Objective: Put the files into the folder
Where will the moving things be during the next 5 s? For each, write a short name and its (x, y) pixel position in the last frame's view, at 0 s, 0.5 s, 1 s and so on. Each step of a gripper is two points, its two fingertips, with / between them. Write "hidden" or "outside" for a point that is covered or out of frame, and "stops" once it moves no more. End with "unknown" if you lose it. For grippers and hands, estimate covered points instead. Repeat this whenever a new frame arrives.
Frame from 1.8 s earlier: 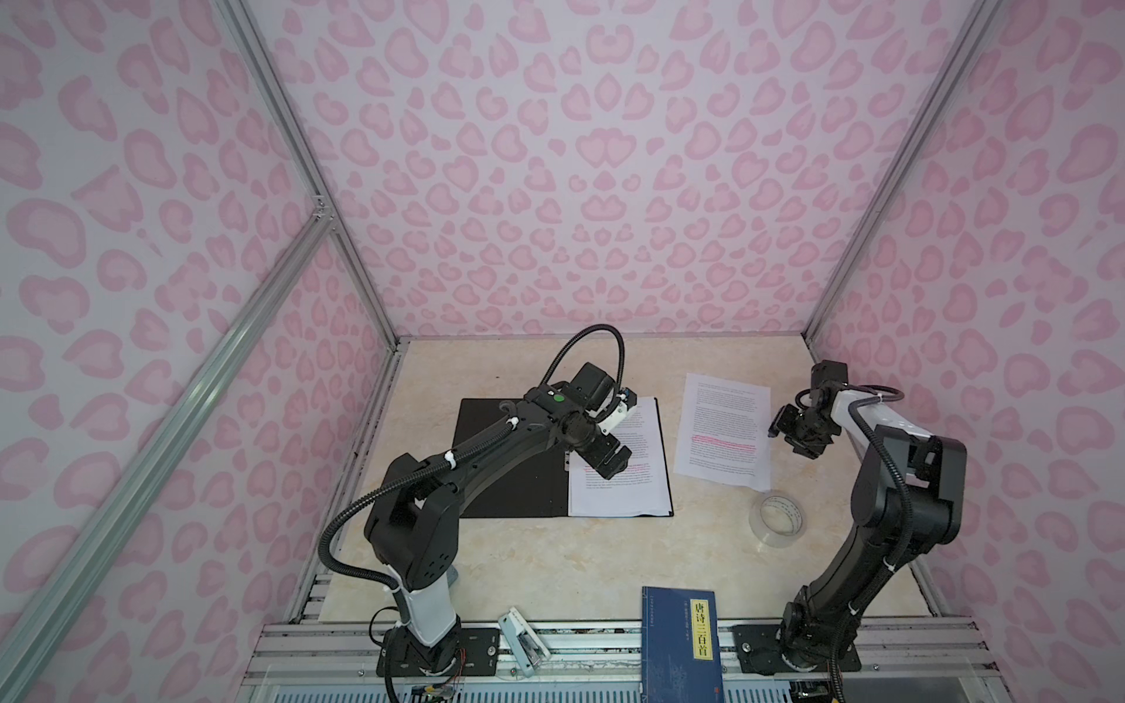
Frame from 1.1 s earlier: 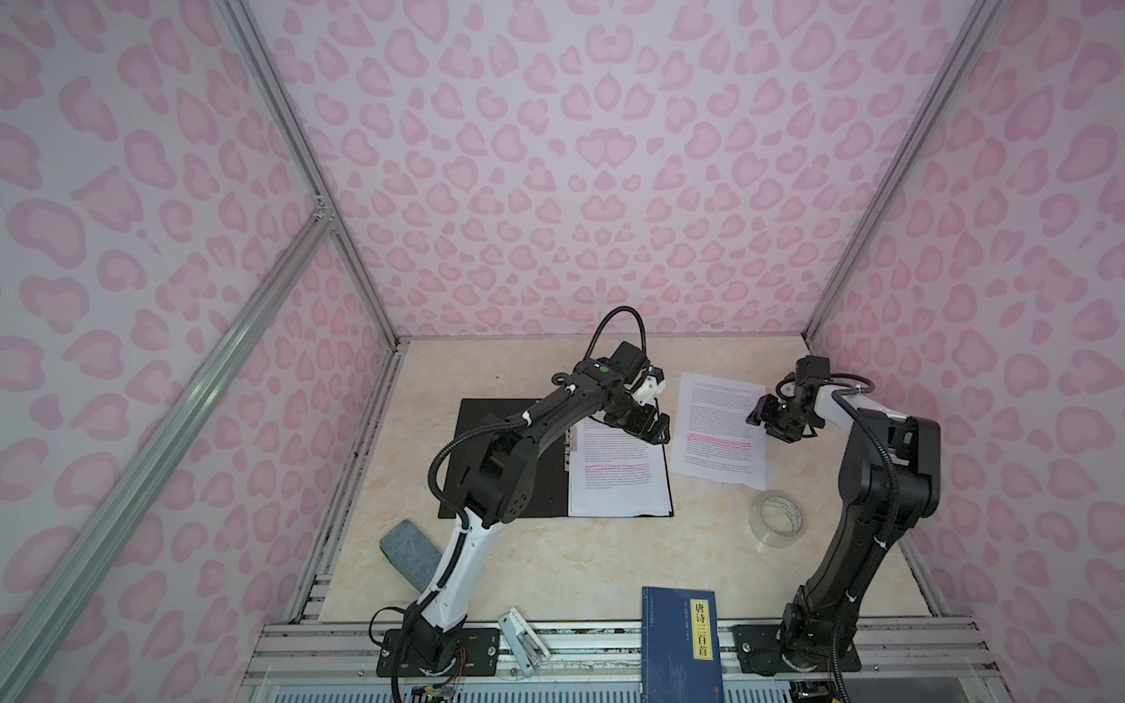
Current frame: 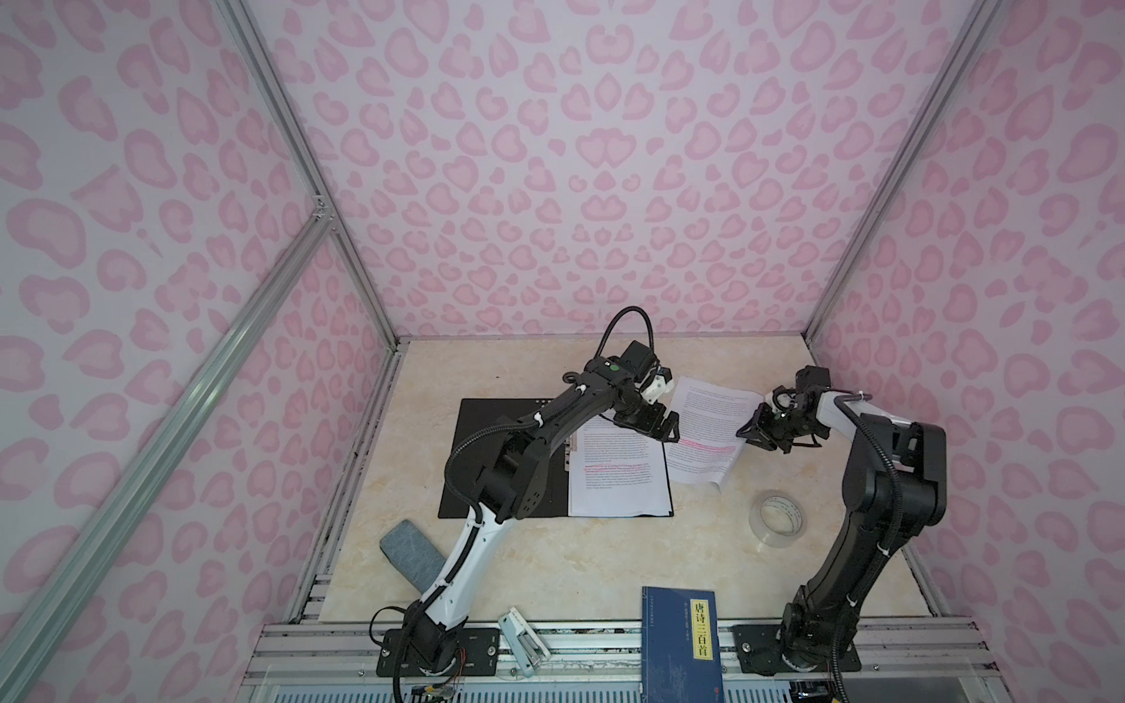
printed sheet with pink highlight: (710, 434) (717, 432) (683, 411) (651, 419) (628, 453) (617, 459) stops
robot's left gripper: (645, 428)/(678, 439) (615, 378)/(650, 385) (523, 342)/(560, 337) (493, 354)/(529, 345) (495, 361)/(531, 353) (497, 369)/(532, 361) (512, 410)/(548, 414) (519, 428)/(553, 434) (519, 433)/(553, 439) stops
robot's right gripper: (738, 434)/(743, 439) (748, 424)/(749, 425) (718, 374)/(719, 375) (665, 408)/(668, 409) (649, 436)/(654, 438) (653, 442)/(666, 445) (654, 482)/(657, 482) (638, 522)/(641, 522) stops

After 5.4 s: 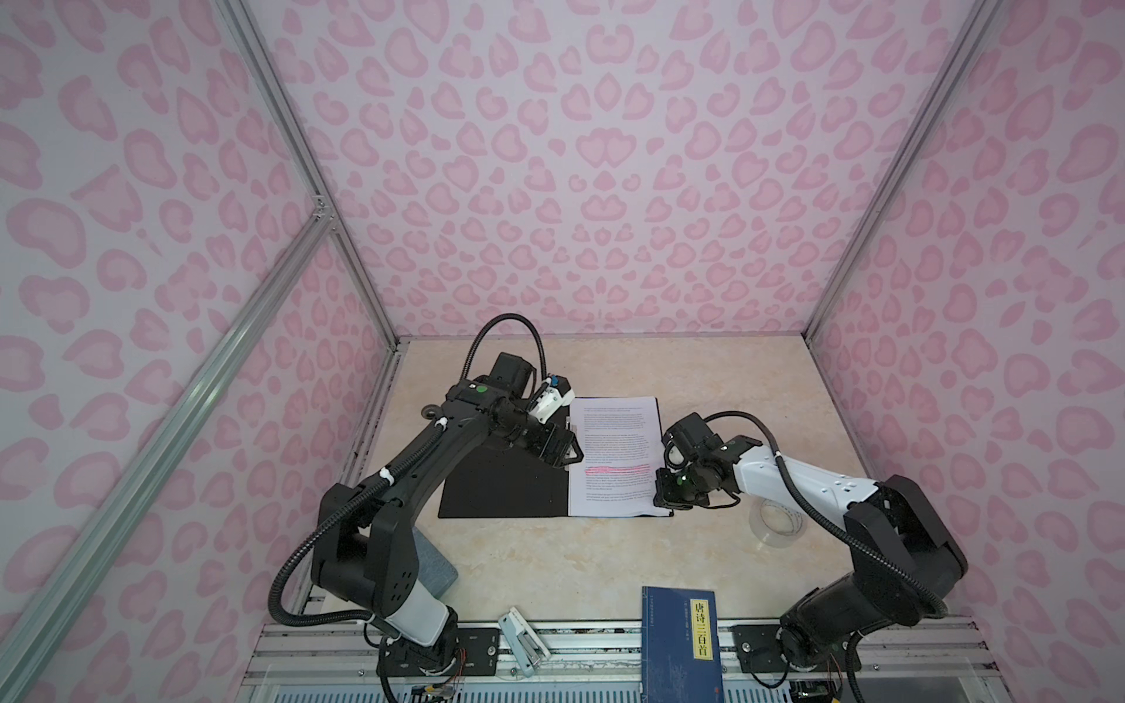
robot's left gripper: (550, 444)/(581, 458) (603, 460)/(623, 471) (616, 476)/(624, 481) (616, 488)/(616, 488) (614, 493)/(615, 494) stops
robot's right gripper: (653, 503)/(656, 503) (651, 500)/(653, 501) (647, 497)/(648, 497) (649, 505)/(650, 506) (649, 504)/(651, 505) (647, 500)/(648, 501) (654, 494)/(655, 496) (664, 492)/(666, 493) (650, 472)/(653, 473) (649, 502)/(651, 503) (666, 501)/(668, 502)

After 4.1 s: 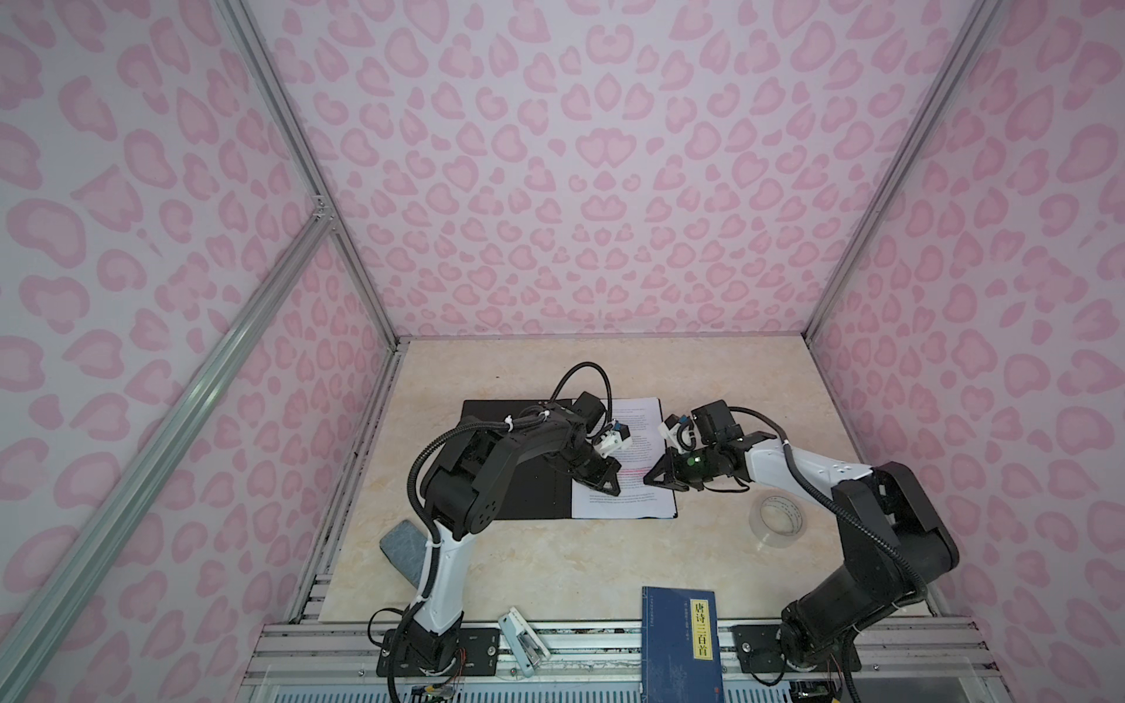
robot's right gripper: (644, 480)/(647, 481) (651, 502)/(653, 503) (669, 501)/(670, 502) (674, 467)/(676, 468) (653, 468)/(655, 469) (667, 477)/(669, 478) (662, 474)/(664, 476) (645, 507)/(648, 508) (654, 507)/(656, 509) (667, 507)/(668, 508) (675, 506)/(677, 507)

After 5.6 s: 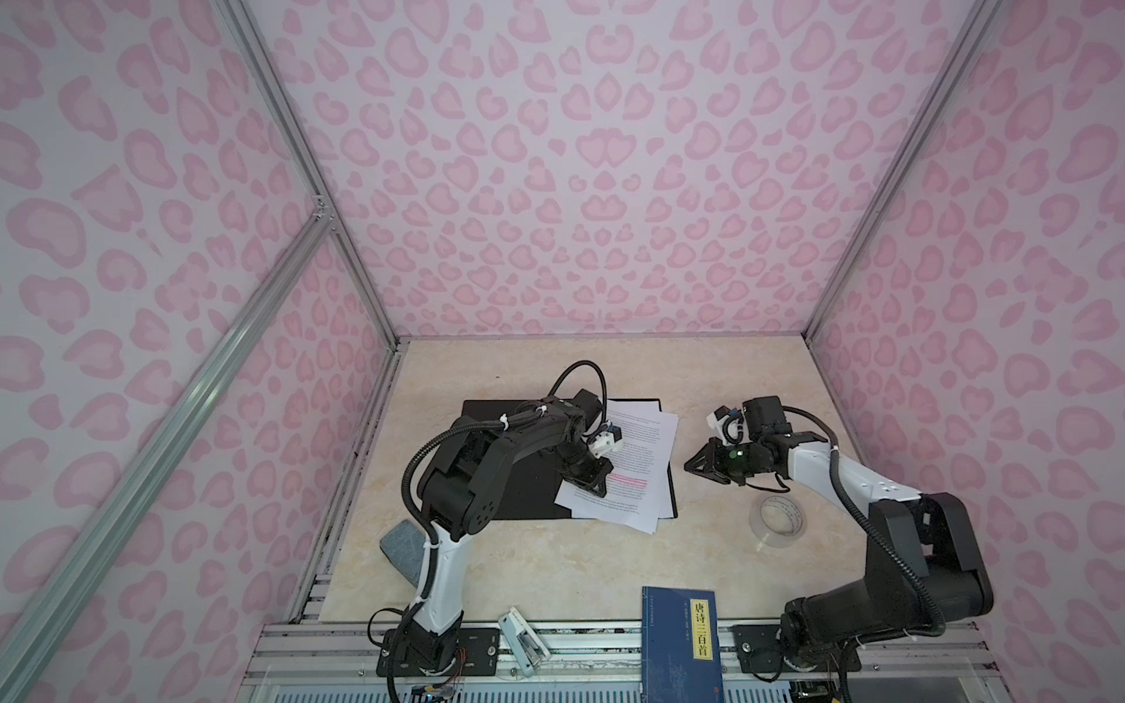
robot's left gripper: (603, 494)/(603, 494) (601, 481)/(613, 486) (574, 429)/(593, 434) (530, 423)/(547, 420) (529, 423)/(545, 419) (528, 424)/(544, 420) stops
robot's right gripper: (685, 467)/(689, 469) (683, 462)/(691, 467) (677, 441)/(685, 447) (669, 427)/(675, 430) (667, 420)/(669, 421) (661, 407)/(661, 407) (651, 409)/(652, 409) (653, 409)/(661, 412) (665, 412)/(674, 413) (650, 510)/(653, 509) (638, 527)/(641, 526)

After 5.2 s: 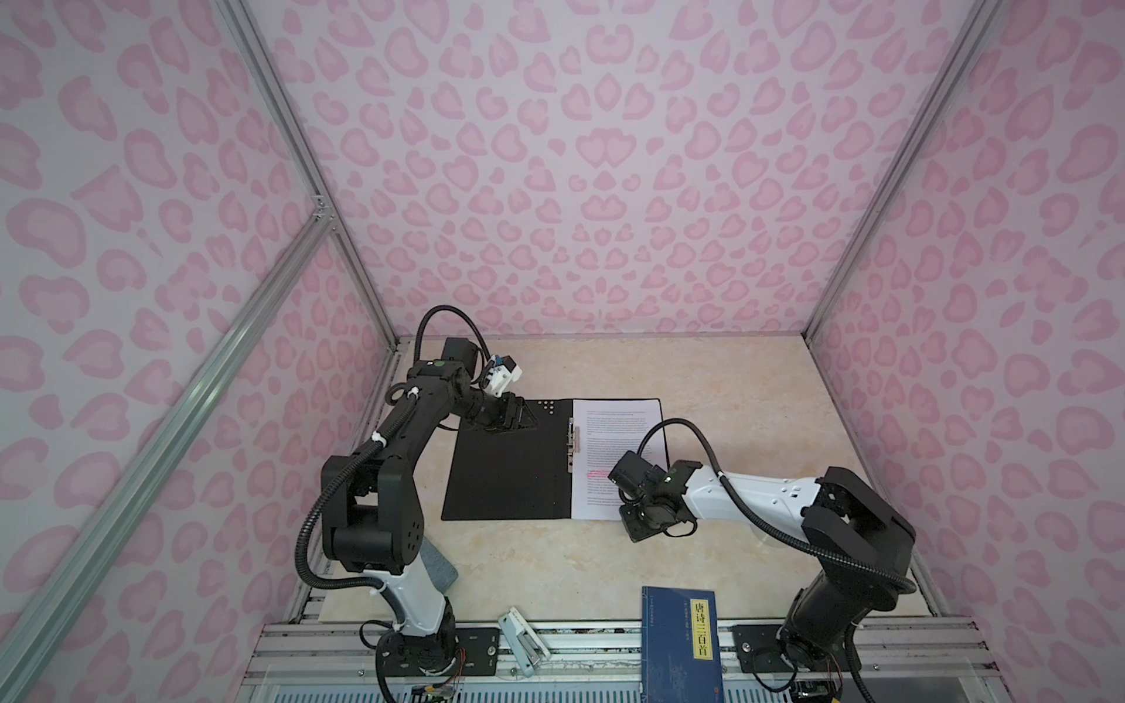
robot's left gripper: (519, 427)/(537, 425) (519, 428)/(537, 426) (520, 428)/(538, 429) (539, 503)/(555, 524) (551, 526)/(566, 550) (558, 522)/(574, 543) stops
robot's right gripper: (636, 526)/(639, 525) (632, 521)/(635, 520) (631, 478)/(636, 476) (617, 375)/(620, 375) (590, 381)/(593, 380) (586, 398)/(589, 397) (586, 391)/(591, 391) (590, 376)/(595, 377) (585, 386)/(588, 386) (587, 392)/(590, 392) (597, 365)/(605, 365)

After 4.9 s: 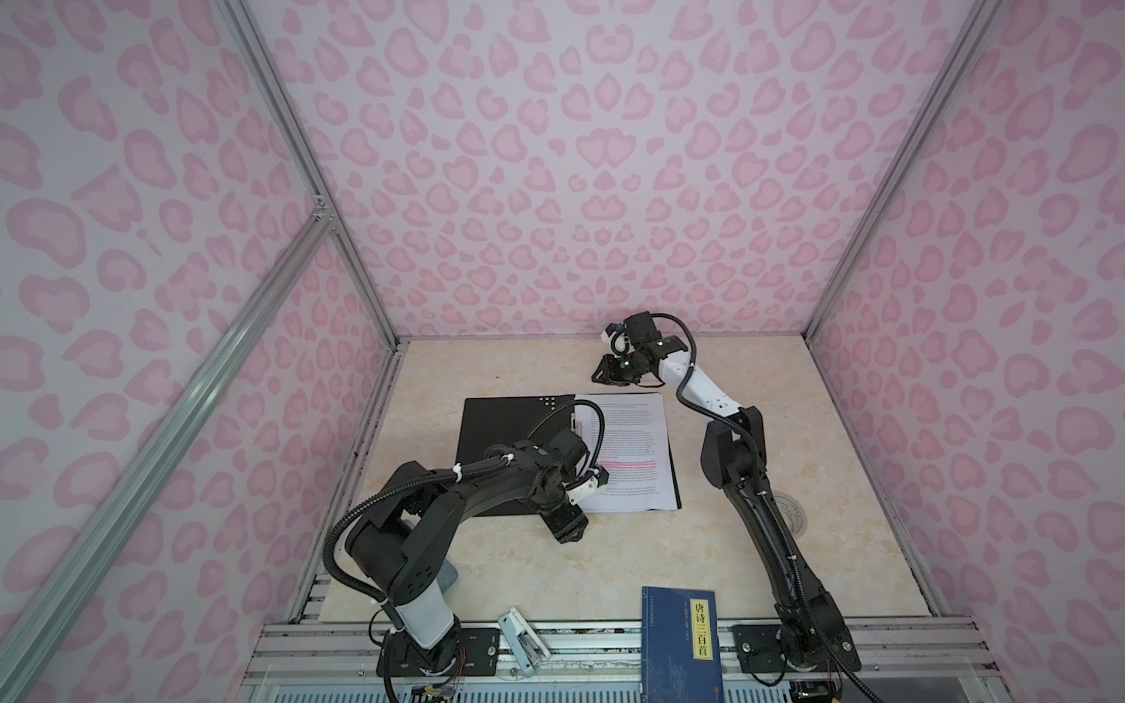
robot's left gripper: (559, 521)/(575, 542) (554, 502)/(571, 527) (524, 449)/(548, 458) (523, 456)/(547, 461) (521, 462)/(544, 466) (520, 461)/(543, 465) (519, 452)/(541, 455) (545, 409)/(564, 406) (559, 404)/(577, 400) (567, 413)/(584, 409) (574, 416)/(589, 411)
robot's right gripper: (592, 377)/(598, 378) (650, 366)/(661, 368) (669, 395)/(678, 400) (659, 399)/(668, 404) (650, 394)/(659, 398) (657, 385)/(667, 388) (648, 386)/(658, 387) (622, 422)/(626, 423) (654, 465)/(658, 466) stops

